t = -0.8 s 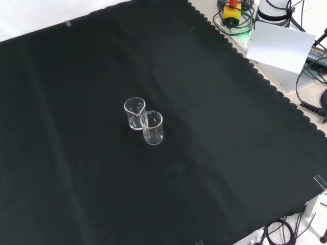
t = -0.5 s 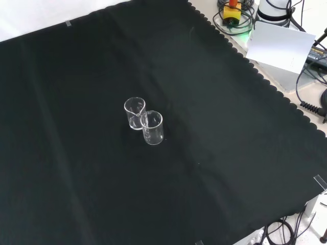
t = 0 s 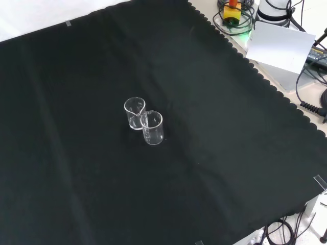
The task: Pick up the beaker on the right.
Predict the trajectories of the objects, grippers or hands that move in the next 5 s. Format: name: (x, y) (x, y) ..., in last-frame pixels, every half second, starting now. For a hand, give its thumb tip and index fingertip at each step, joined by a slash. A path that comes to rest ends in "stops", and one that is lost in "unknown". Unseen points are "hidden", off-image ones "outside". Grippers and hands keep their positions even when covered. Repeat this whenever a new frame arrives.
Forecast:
white five-fingered robot hand: outside outside outside (151, 13)/(119, 7) (147, 40)/(111, 35) (143, 55)/(109, 54) (140, 70)/(107, 73) (139, 81)/(107, 87) (142, 87)/(110, 94) (145, 93)/(112, 101) (147, 97)/(115, 107)

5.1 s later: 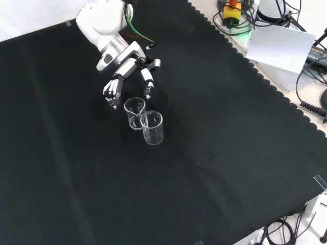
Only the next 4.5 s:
clear glass beaker: (136, 113) (136, 113) (136, 113) (136, 113) (136, 113) (135, 114) (135, 114) (135, 114) (137, 112) (132, 102)
white five-fingered robot hand: (148, 97)/(115, 108) (150, 97)/(117, 107) (150, 101)/(115, 110) (151, 105)/(116, 114) (151, 108)/(116, 116) (150, 110)/(115, 118) (150, 111)/(116, 120) (150, 112)/(120, 121) (151, 111)/(125, 118) (146, 103)/(119, 107)

